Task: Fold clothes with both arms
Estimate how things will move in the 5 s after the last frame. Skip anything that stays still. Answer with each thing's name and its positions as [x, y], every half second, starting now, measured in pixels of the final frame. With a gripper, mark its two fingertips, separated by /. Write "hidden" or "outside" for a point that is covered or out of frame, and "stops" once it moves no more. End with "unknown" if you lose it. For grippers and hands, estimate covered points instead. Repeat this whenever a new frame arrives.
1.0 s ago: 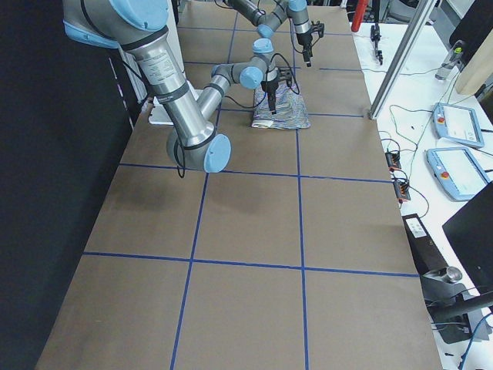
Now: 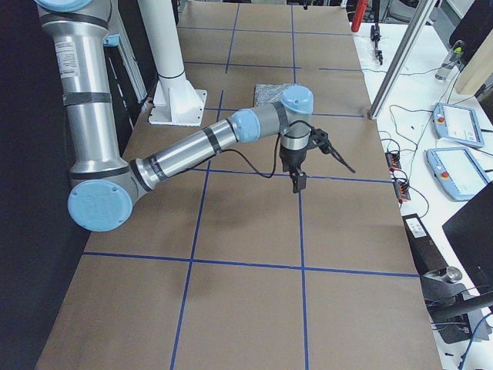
robot's left gripper: [312, 1]/[305, 12] outside/[296, 4] [292, 0]/[288, 7] outside outside outside outside stops
robot's right gripper: [286, 172]/[296, 192] [256, 226]/[262, 251] [250, 250]/[255, 276] [251, 255]/[257, 281] [250, 255]/[256, 281] [249, 257]/[255, 283] [248, 262]/[249, 290] [246, 264]/[248, 293] [242, 266]/[243, 295] stops

